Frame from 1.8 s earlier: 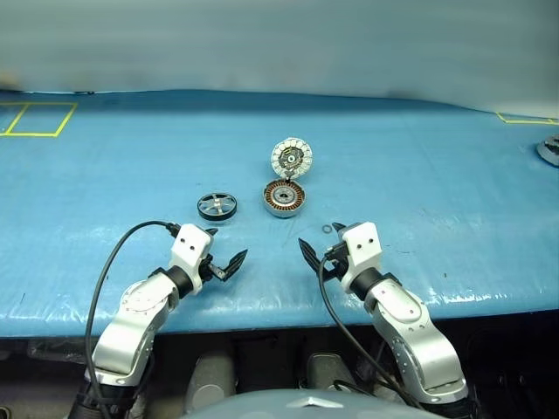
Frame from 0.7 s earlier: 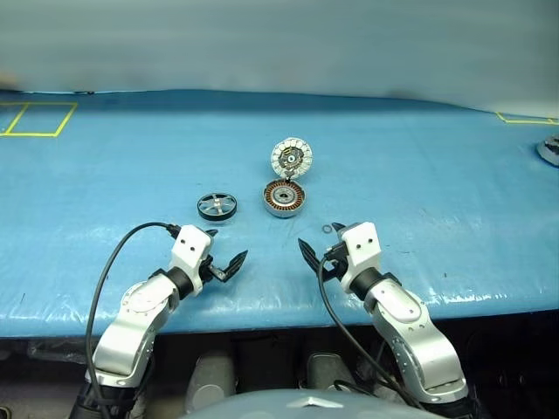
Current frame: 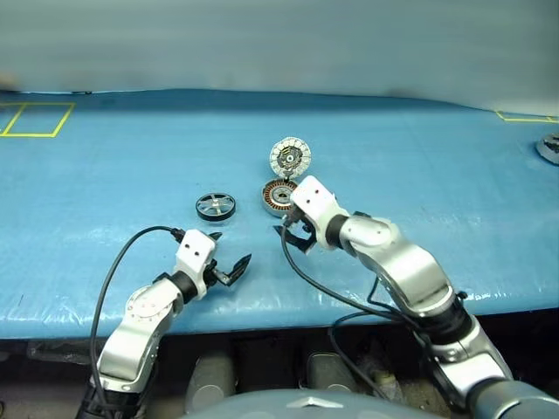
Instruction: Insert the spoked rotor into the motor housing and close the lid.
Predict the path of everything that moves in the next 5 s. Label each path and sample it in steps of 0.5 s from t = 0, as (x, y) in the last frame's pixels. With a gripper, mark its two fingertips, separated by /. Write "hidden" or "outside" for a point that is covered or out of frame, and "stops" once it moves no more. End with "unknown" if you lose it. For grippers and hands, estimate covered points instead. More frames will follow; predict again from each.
motor housing with copper coils: (284, 198) (284, 198) (276, 204) (268, 210) (257, 230) (255, 238) (258, 236) stops
round grey motor lid: (291, 158) (291, 156) (282, 161) (273, 167) (264, 182) (262, 189) stops
small dark washer: hidden hidden hidden hidden (319, 230) (319, 230) hidden hidden hidden (264, 205) hidden
left gripper: (222, 233)/(252, 254) (225, 237)/(255, 258) (219, 240)/(250, 260) (213, 242)/(245, 263) (210, 242)/(242, 263) (212, 240)/(244, 264) (222, 237)/(253, 262) (229, 234)/(259, 261) (227, 234)/(258, 260) stops
right gripper: (273, 226)/(302, 200) (268, 223)/(296, 191) (262, 224)/(286, 195) (255, 225)/(276, 198) (244, 242)/(265, 217) (247, 250)/(276, 221) (276, 234)/(301, 221) (300, 224)/(320, 223) (315, 229)/(321, 228) (282, 215)/(286, 212) (258, 224)/(261, 221)

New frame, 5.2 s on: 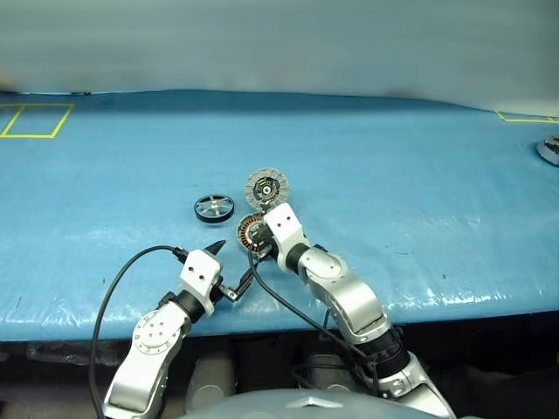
left gripper: (225, 240)/(258, 264) (227, 235)/(259, 259) (228, 235)/(259, 260) (228, 234)/(259, 259) (229, 236)/(259, 260) (229, 236)/(259, 260) (229, 235)/(259, 260) (223, 230)/(253, 255) (212, 217)/(239, 237) (209, 203)/(226, 215) (210, 201)/(219, 205)
right gripper: (253, 235)/(257, 231) (253, 235)/(257, 231) (248, 228)/(252, 225) (250, 235)/(254, 232) (251, 237)/(254, 234) (248, 235)/(252, 232) (248, 234)/(252, 230) (253, 225)/(257, 221) (268, 220)/(272, 217) (289, 233)/(292, 230) (297, 239)/(300, 236)

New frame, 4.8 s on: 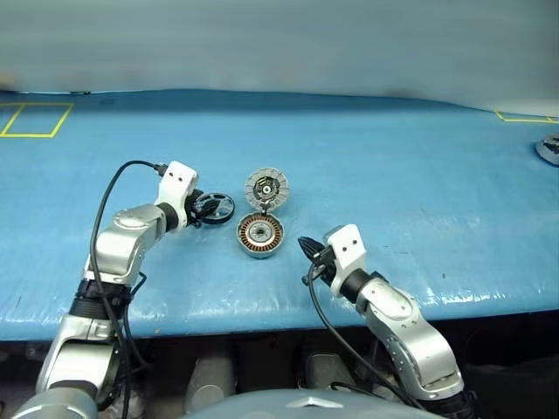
spoked rotor: (213, 209) (214, 210) (214, 210) (213, 210) (212, 208) (208, 201) (238, 208) (260, 220) (262, 226) stops
left gripper: (210, 198)/(219, 202) (211, 206)/(219, 210) (211, 212)/(218, 216) (213, 211)/(220, 215) (212, 209)/(218, 213) (207, 201)/(213, 205) (234, 203)/(240, 213) (255, 211)/(260, 226) (257, 213)/(262, 233) (255, 221)/(258, 233) (242, 237)/(244, 240)
right gripper: (298, 239)/(300, 237) (297, 238)/(299, 236) (296, 237)/(299, 236) (295, 237)/(298, 235) (296, 235)/(298, 233) (298, 237)/(301, 235) (296, 248)/(299, 245) (294, 252)/(296, 250) (294, 251)/(297, 250) (298, 246)/(301, 244) (282, 232)/(284, 229)

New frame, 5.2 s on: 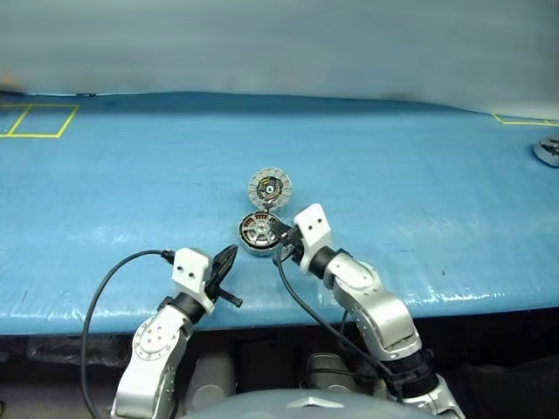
round grey motor lid: (266, 189) (266, 189) (266, 189) (266, 189) (259, 193) (254, 222) (253, 229) (253, 229) (253, 229) (252, 229) (248, 233)
right gripper: (269, 224)/(272, 222) (275, 204)/(278, 201) (291, 174)/(295, 171) (280, 171)/(282, 167) (262, 179)/(263, 176) (240, 230)/(241, 226) (237, 242)/(238, 239) (237, 238)/(239, 235) (237, 234)/(239, 231) (237, 235)/(241, 230) (233, 239)/(253, 216)

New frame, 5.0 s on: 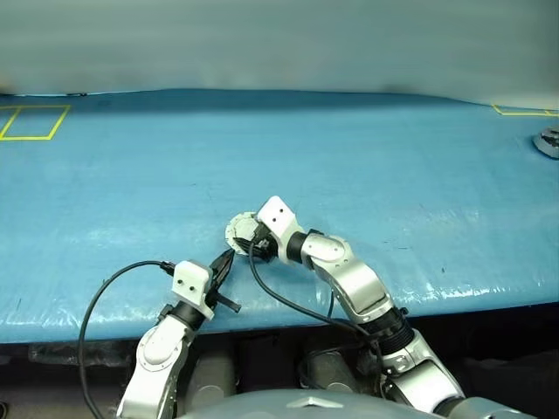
round grey motor lid: (248, 233) (251, 231) (254, 232) stops
right gripper: (233, 239)/(253, 216) (238, 239)/(253, 213) (242, 242)/(252, 213) stops

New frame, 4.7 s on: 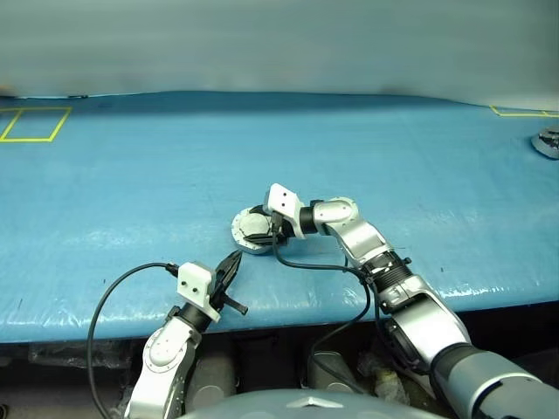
motor housing with copper coils: (255, 232) (255, 232) (255, 232) (255, 232) (255, 232) (255, 232) (255, 232) (259, 232) (264, 232) stops
round grey motor lid: (255, 229) (255, 228) (255, 228) (255, 228) (255, 228) (255, 228) (255, 227) (259, 227) (264, 227) stops
left gripper: (239, 250)/(242, 251) (239, 237)/(242, 239) (239, 223)/(242, 226) (235, 212)/(236, 215) (232, 213)/(235, 216) (230, 214)/(233, 216) (234, 217)/(237, 220) (240, 219)/(242, 222) (246, 218)/(248, 222) stops
right gripper: (244, 238)/(249, 210) (243, 237)/(249, 210) (242, 236)/(249, 210) (241, 236)/(249, 209) (242, 236)/(249, 209) (242, 236)/(249, 209) (242, 237)/(249, 210) (249, 238)/(260, 210) (267, 241)/(282, 214) (281, 225)/(287, 212) (288, 218)/(289, 215)

